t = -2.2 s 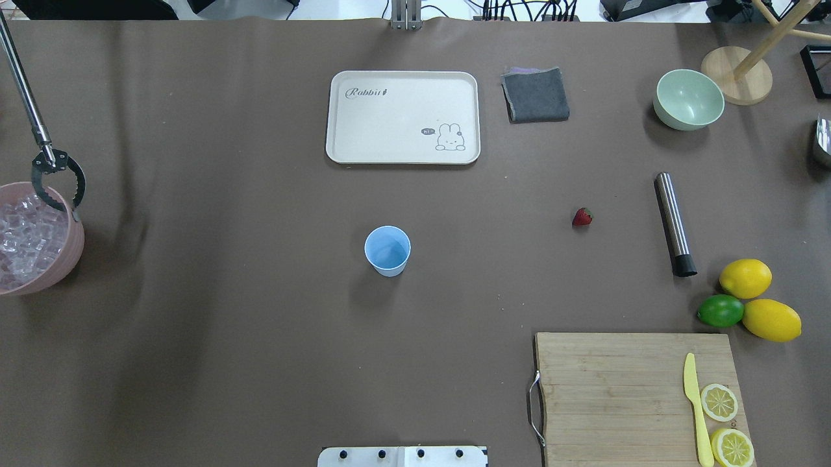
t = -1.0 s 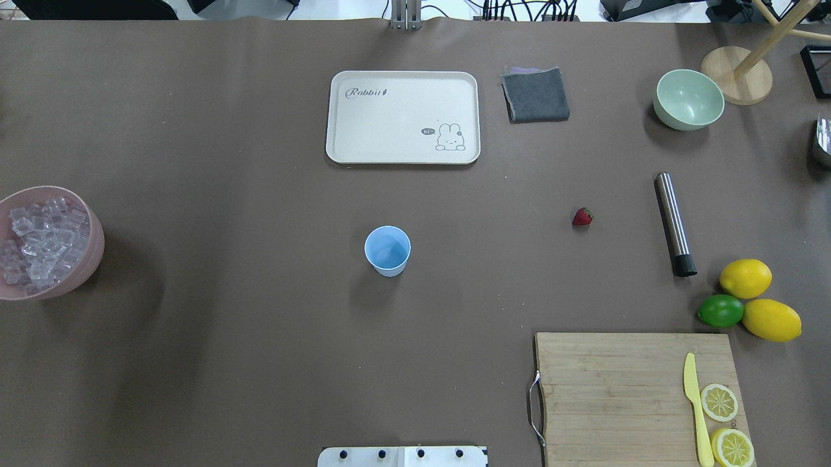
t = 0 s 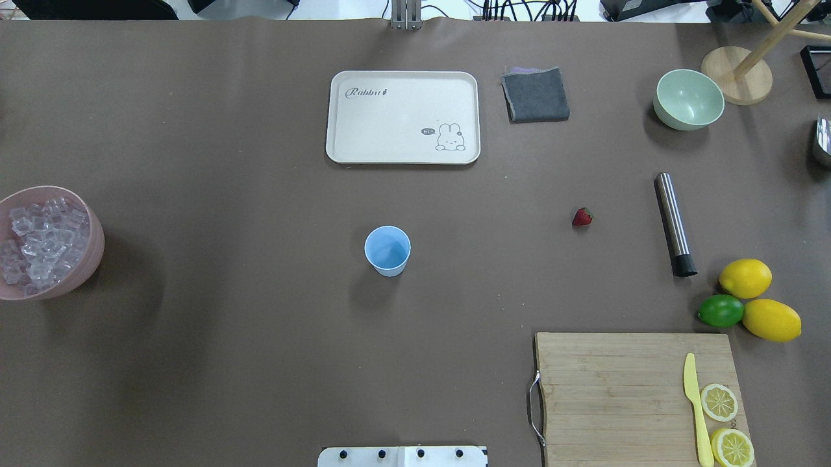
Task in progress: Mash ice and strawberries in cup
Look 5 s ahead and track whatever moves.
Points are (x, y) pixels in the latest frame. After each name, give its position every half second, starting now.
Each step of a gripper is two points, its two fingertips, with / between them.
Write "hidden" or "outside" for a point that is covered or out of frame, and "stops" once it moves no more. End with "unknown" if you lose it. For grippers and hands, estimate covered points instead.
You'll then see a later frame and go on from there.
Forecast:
robot's left gripper: outside outside outside outside outside outside outside outside outside outside/(30, 222) (4, 233)/(45, 239)

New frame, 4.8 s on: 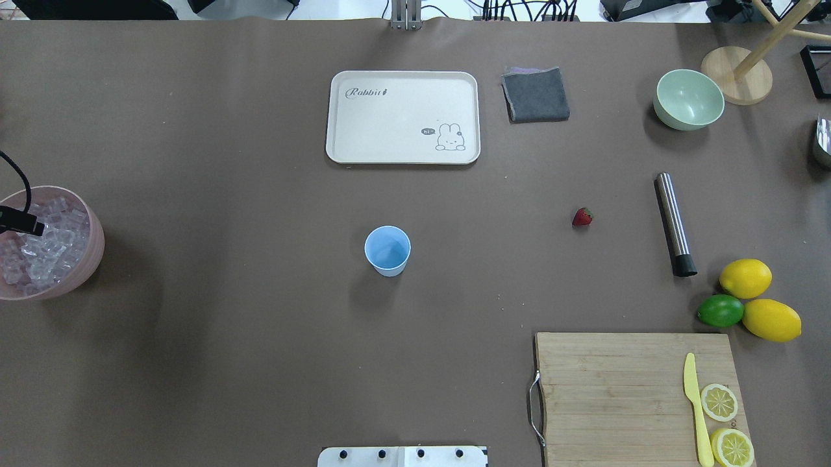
robot's left gripper: outside/(41, 230) (12, 242)/(50, 248) (25, 246)/(52, 251) (29, 245)/(51, 249) (22, 234)/(22, 234) (17, 226)/(25, 228) (14, 232)/(53, 242) (25, 237)/(57, 247) (32, 238)/(59, 246) (38, 239)/(53, 243) (20, 225)/(36, 229)

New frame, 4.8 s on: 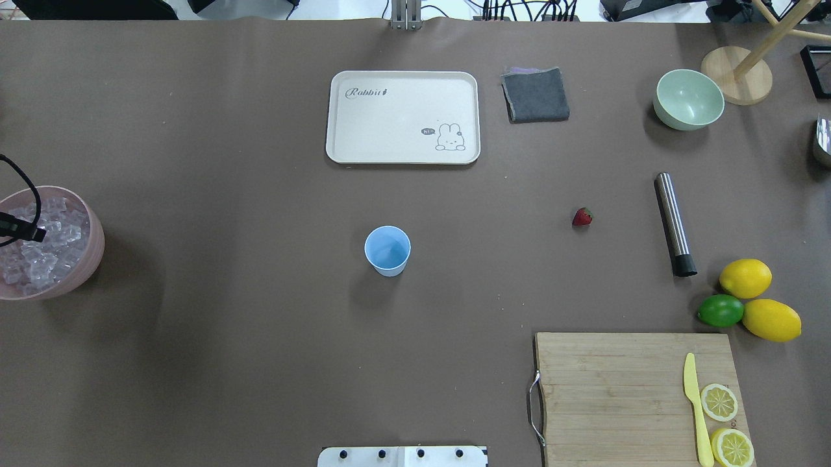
clear ice cube: (30, 241) (53, 218) (193, 212) (315, 214) (376, 239) (385, 256) stops
robot's left gripper: (28, 232)/(44, 236) (42, 193)/(58, 197) (183, 179)/(200, 178) (314, 211)/(332, 209) (368, 230)/(386, 230) (364, 234)/(402, 234) (251, 199)/(303, 206) (90, 210)/(142, 222) outside/(49, 249) outside/(43, 252) (11, 256)/(57, 258)

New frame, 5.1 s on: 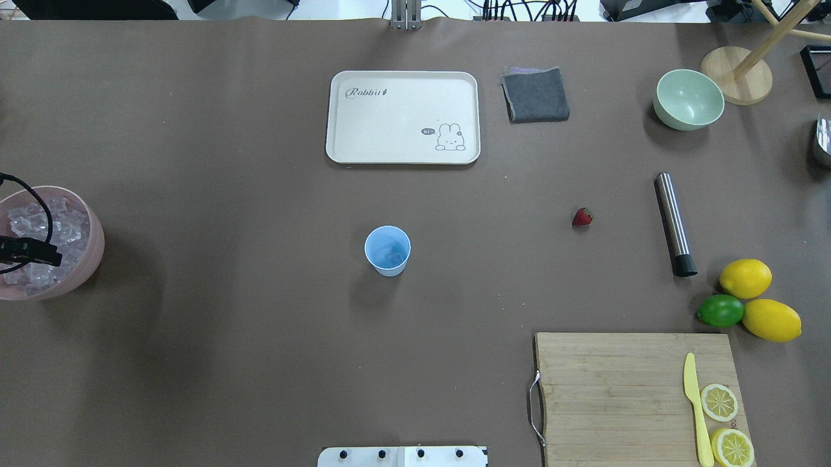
clear ice cube: (42, 266) (42, 266) (41, 266) (52, 255) (112, 211) (251, 190) (347, 198) (381, 225) (383, 254) stops
robot's left gripper: (15, 258)/(59, 260) (23, 262)/(61, 264) (35, 265)/(50, 266) (44, 259)/(58, 259) (104, 199)/(118, 198) (247, 185)/(262, 182) (346, 194)/(361, 192) (378, 218)/(393, 217) (368, 222)/(406, 219) (287, 193)/(340, 195) (146, 163)/(199, 180)

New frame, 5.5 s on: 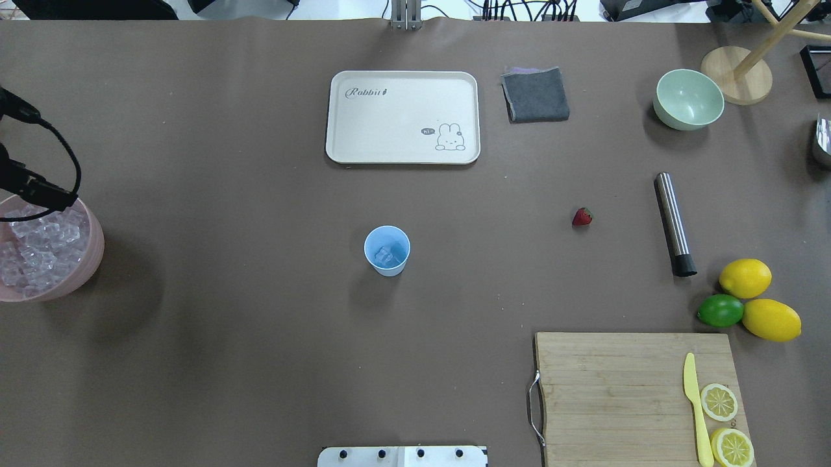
clear ice cube: (48, 244) (48, 244) (48, 244) (48, 244) (48, 244) (48, 244) (46, 239) (75, 203) (140, 181) (289, 195) (380, 227)
robot's left gripper: (26, 170)/(75, 199) (4, 186)/(49, 217) (24, 204)/(65, 235) (40, 215)/(78, 246) (48, 214)/(84, 244) (57, 219)/(76, 236) (49, 216)/(58, 225) (33, 196)/(42, 204) (143, 163)/(154, 168) (296, 186)/(309, 189) (367, 222)/(380, 225)

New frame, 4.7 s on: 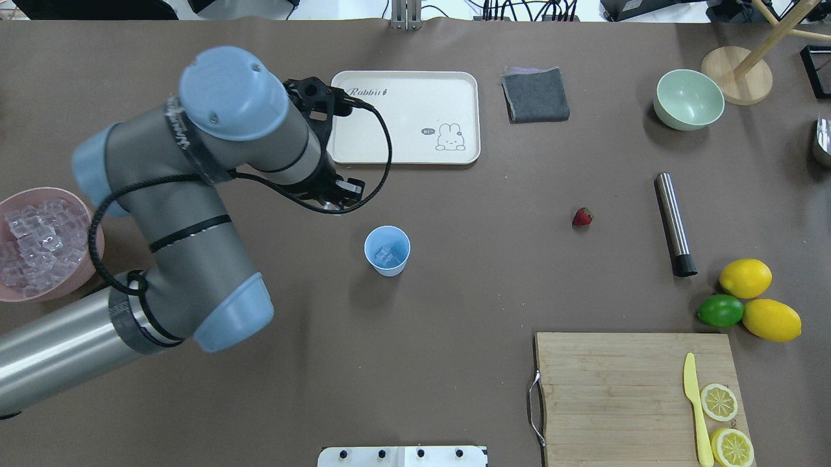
clear ice cube: (341, 200) (391, 238) (393, 252) stops
red strawberry: (583, 218) (583, 218) (583, 218) (583, 218) (583, 218) (583, 218) (583, 218) (583, 218) (541, 198) (479, 201) (414, 213)
robot's left gripper: (327, 199)/(340, 202) (378, 227)/(392, 230) (362, 216)/(412, 226) (282, 185)/(333, 199) (190, 175)/(241, 191) (154, 168)/(207, 182) (144, 165)/(198, 178) (143, 164)/(197, 177) (109, 148)/(163, 164) (4, 137)/(57, 158) outside/(35, 166)
robot's right gripper: outside outside outside (806, 177)/outside (640, 182)/(688, 180) (576, 209)/(618, 205) (564, 220)/(600, 216) (572, 222)/(589, 220) (539, 203)/(555, 201) (442, 195)/(460, 196) (395, 213)/(414, 214)

